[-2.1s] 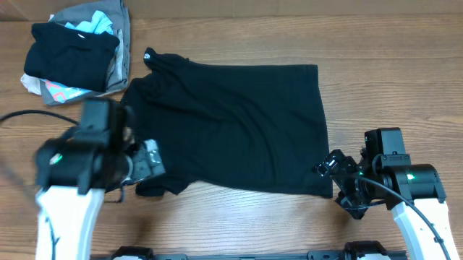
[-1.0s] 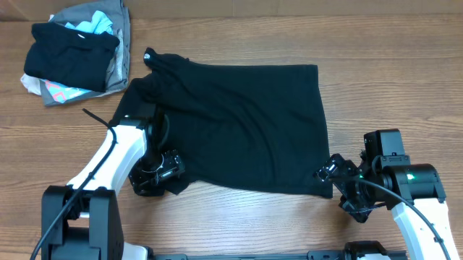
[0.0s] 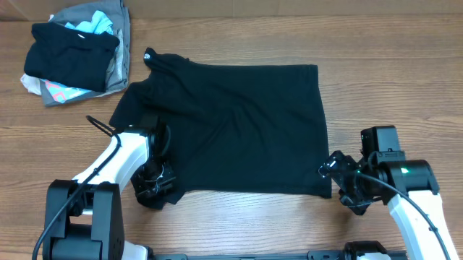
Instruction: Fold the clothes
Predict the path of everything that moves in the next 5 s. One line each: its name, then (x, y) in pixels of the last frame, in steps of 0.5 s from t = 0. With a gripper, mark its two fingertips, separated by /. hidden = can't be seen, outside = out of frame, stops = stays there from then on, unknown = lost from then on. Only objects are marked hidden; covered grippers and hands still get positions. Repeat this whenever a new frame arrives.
black t-shirt: (226, 129) (224, 131) (222, 133) (222, 133) (222, 134) (221, 138) (223, 143) (223, 141) (223, 129) (223, 124) (223, 124)
robot's left gripper: (156, 195)/(163, 192) (157, 203)/(157, 203) (156, 208)/(156, 208) (156, 208)/(156, 208) (158, 213)/(158, 213) (161, 217)/(161, 217) (161, 225)/(161, 225) (166, 208)/(167, 207) (169, 150)/(170, 150) (157, 134)/(173, 128) (134, 153)/(170, 144)
robot's right gripper: (317, 173)/(341, 198) (312, 178)/(333, 200) (309, 187)/(328, 207) (310, 190)/(326, 207) (319, 200)/(320, 201) (330, 192)/(330, 193) (345, 190)/(345, 190) (343, 175)/(343, 175) (335, 136)/(335, 136) (320, 127)/(325, 135) (322, 117)/(343, 147)

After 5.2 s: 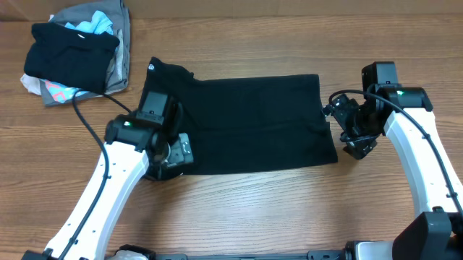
black t-shirt: (223, 124) (223, 124) (223, 124) (223, 124) (225, 124) (228, 123) (229, 123) (229, 123) (229, 123) (229, 124) (234, 131)
robot's left gripper: (148, 166)/(183, 156) (174, 172)/(202, 160) (178, 156)/(202, 147) (187, 149)/(188, 149) (178, 114)/(183, 112) (153, 132)/(188, 127) (158, 162)/(158, 162) (155, 170)/(155, 169) (156, 172)/(156, 172) (153, 174)/(153, 174) (130, 181)/(130, 181)
robot's right gripper: (322, 119)/(345, 148) (318, 123)/(343, 150) (319, 124)/(345, 150) (319, 125)/(346, 152) (322, 126)/(349, 152) (320, 142)/(344, 164) (329, 149)/(329, 149) (326, 153)/(326, 153) (322, 157)/(322, 157) (324, 159)/(324, 159) (337, 166)/(337, 166)

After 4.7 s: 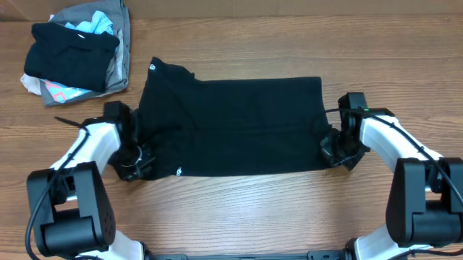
black t-shirt: (229, 125) (237, 135) stops
robot's left gripper: (147, 173)/(147, 173) (119, 190)/(119, 190) (108, 175)/(109, 175) (163, 162)/(183, 152) (171, 162)/(191, 146) (172, 159)/(186, 146) (173, 159)/(182, 150) (175, 156)/(182, 150) (180, 155)/(180, 155) (175, 124)/(180, 121) (154, 133)/(179, 121)
robot's right gripper: (329, 162)/(329, 162) (342, 170)/(342, 170) (351, 159)/(355, 163) (329, 131)/(354, 156) (327, 136)/(353, 159) stops

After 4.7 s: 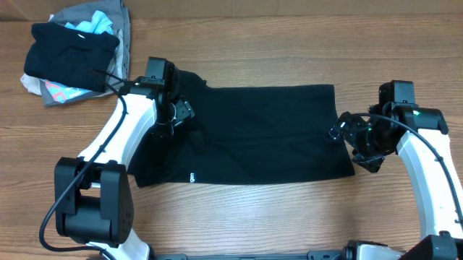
black t-shirt: (239, 133) (239, 133) (239, 133) (239, 133) (234, 137) (230, 141) (225, 145) (220, 149) stops
robot's left gripper: (166, 129)/(188, 116) (153, 137)/(168, 131) (192, 150)/(192, 150) (189, 159)/(189, 159) (172, 162)/(172, 162) (154, 168)/(154, 168) (144, 188)/(145, 188) (129, 182)/(137, 178) (129, 183)/(141, 176) (126, 185)/(144, 174) (126, 185)/(144, 174)
robot's right gripper: (326, 136)/(353, 159) (328, 138)/(352, 158) (316, 147)/(321, 150) (307, 155)/(312, 158) (312, 159)/(317, 162) (315, 160)/(319, 163) (323, 168)/(324, 169) (324, 169)/(333, 175) (316, 186)/(320, 189) (325, 202)/(326, 202) (325, 178)/(325, 178)

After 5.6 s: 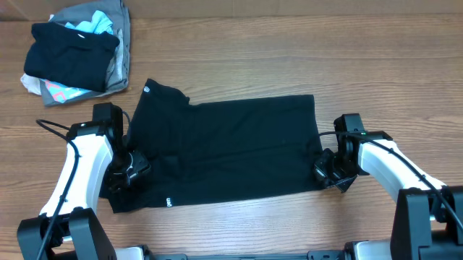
black t-shirt: (218, 149) (220, 153) (222, 156) stops
robot's left gripper: (126, 185)/(144, 174) (128, 185)/(147, 174) (128, 180)/(149, 168) (123, 106)/(158, 91) (136, 89)/(169, 81) (128, 84)/(160, 80) (134, 89)/(163, 87) (146, 87)/(174, 87) (143, 93)/(170, 92) (154, 93)/(162, 93) (152, 93)/(163, 93)
robot's right gripper: (317, 181)/(317, 181) (323, 192)/(323, 192) (336, 207)/(336, 207) (330, 114)/(359, 137) (335, 104)/(367, 123) (327, 112)/(357, 128) (325, 112)/(355, 128) (325, 111)/(355, 127) (326, 108)/(355, 124) (329, 102)/(356, 116) (316, 114)/(338, 122)

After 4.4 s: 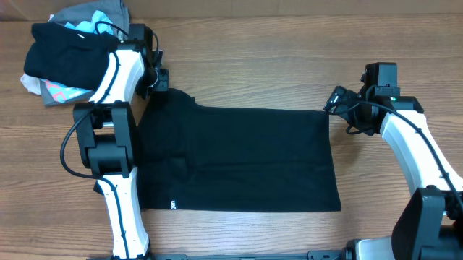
black t-shirt: (224, 157) (224, 157) (224, 157) (224, 156) (224, 155) (224, 157) (225, 165) (225, 171) (225, 175) stops
robot's left gripper: (153, 93)/(163, 93) (152, 93)/(163, 93) (153, 93)/(162, 93) (156, 92)/(160, 92) (154, 88)/(154, 88) (151, 102)/(151, 102) (150, 120)/(150, 120) (150, 151)/(150, 151) (142, 144)/(143, 144) (153, 179)/(153, 179) (152, 179)/(153, 178)
robot's right gripper: (328, 104)/(355, 119) (318, 111)/(340, 120) (313, 113)/(331, 120) (318, 114)/(324, 116) (324, 109)/(324, 109) (326, 119)/(327, 119) (336, 127)/(336, 127) (337, 139)/(337, 139) (338, 144)/(338, 144) (340, 153)/(340, 153) (351, 152)/(353, 153)

